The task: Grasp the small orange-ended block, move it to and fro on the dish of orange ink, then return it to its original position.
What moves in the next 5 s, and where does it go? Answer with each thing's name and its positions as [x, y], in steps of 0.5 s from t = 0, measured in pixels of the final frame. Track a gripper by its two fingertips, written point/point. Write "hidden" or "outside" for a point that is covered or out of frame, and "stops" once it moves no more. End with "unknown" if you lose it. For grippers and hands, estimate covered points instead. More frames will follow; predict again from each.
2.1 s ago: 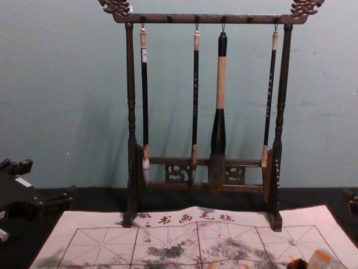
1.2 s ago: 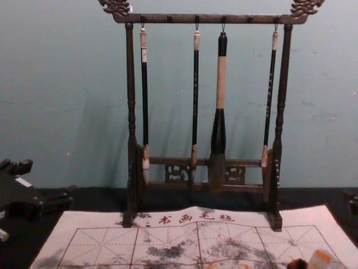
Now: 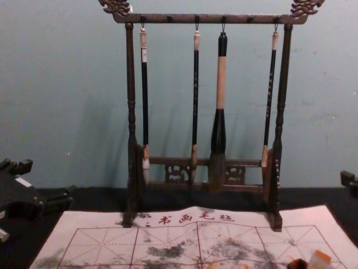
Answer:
right gripper: [343, 178]/[356, 183] [332, 196]/[348, 201] [313, 258]/[342, 222] [316, 262]/[337, 231] [318, 266]/[333, 240] [318, 268]/[330, 246] [314, 268]/[328, 248] [308, 268]/[325, 249] [305, 265]/[323, 253] [314, 263]/[327, 256] [314, 258]/[327, 251]

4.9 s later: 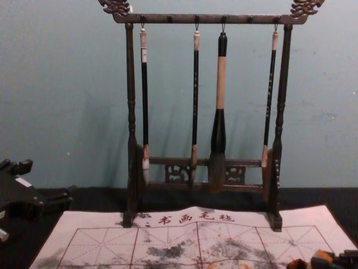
small orange-ended block: [318, 265] [315, 241] [313, 217] [294, 209] [248, 245] [231, 263] hidden hidden [214, 268] hidden hidden
right gripper: [314, 263]/[327, 256] [314, 236]/[328, 229] [315, 209]/[330, 203] [297, 200]/[313, 193] [248, 237]/[264, 226] [223, 265]/[238, 253] [216, 268]/[229, 267] [208, 268]/[222, 266] [206, 268]/[220, 267] [212, 268]/[225, 268] [217, 268]/[231, 268]

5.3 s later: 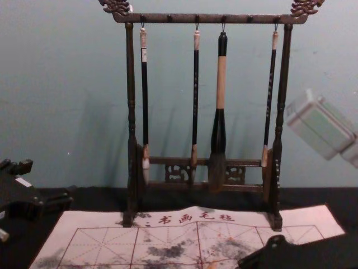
small orange-ended block: hidden [214, 268] [216, 266] hidden hidden hidden hidden hidden hidden [219, 267] [244, 257]
right gripper: [220, 268]/[234, 268] [209, 268]/[223, 265] [209, 268]/[222, 258] [211, 268]/[223, 263] [212, 268]/[225, 267] [218, 268]/[231, 268] [226, 268]/[239, 268] [231, 268]/[244, 267] [223, 268]/[235, 264] [215, 268]/[226, 261] [240, 252]/[253, 240]

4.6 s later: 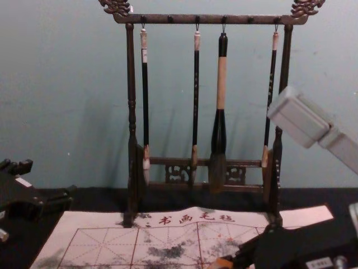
small orange-ended block: [221, 267] [250, 255] [298, 218] [310, 232] [318, 244] [315, 252] [312, 260] [311, 263] [311, 261] [315, 262] [318, 264]
right gripper: [218, 268]/[228, 260] [245, 248]/[260, 235] [295, 209]/[310, 198] [306, 221]/[321, 210] [315, 233]/[329, 222] [311, 244]/[325, 233] [307, 255]/[322, 244] [305, 260]/[320, 249] [298, 263]/[319, 247] [292, 267]/[317, 242] [292, 267]/[316, 234]

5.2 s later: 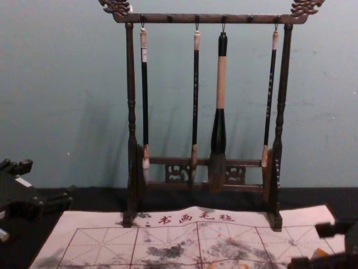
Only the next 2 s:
right gripper: [291, 265]/[317, 230] [328, 194]/[318, 183] [347, 232]/[341, 218] [348, 242]/[340, 226] [348, 242]/[341, 226]

